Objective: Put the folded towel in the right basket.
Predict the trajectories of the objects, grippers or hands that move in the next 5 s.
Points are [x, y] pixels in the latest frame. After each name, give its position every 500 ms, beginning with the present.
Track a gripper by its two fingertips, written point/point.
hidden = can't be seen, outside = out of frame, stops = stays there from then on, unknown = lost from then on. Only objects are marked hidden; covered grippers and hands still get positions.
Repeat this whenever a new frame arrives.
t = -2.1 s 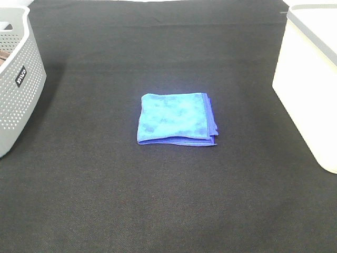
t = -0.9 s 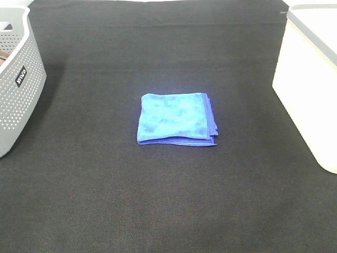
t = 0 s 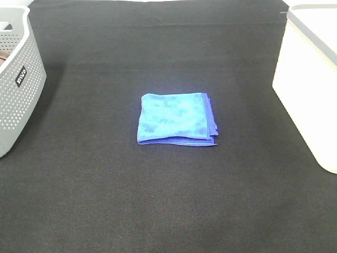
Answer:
folded blue towel: [176, 119] [176, 119] [176, 119] [176, 119] [176, 119] [176, 119] [176, 119] [176, 119] [174, 119] [181, 99] [232, 9]
black robot gripper: outside outside outside outside outside [217, 53]/[267, 67] [205, 84]/[248, 95] [191, 108]/[227, 117] [172, 108]/[205, 113] [173, 115]/[189, 114] outside

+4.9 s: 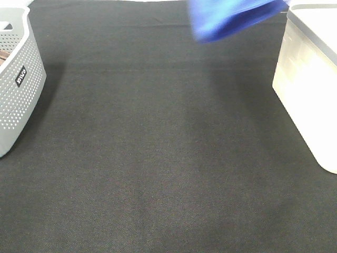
folded blue towel: [232, 9] hidden [335, 46] hidden hidden hidden hidden hidden hidden hidden hidden

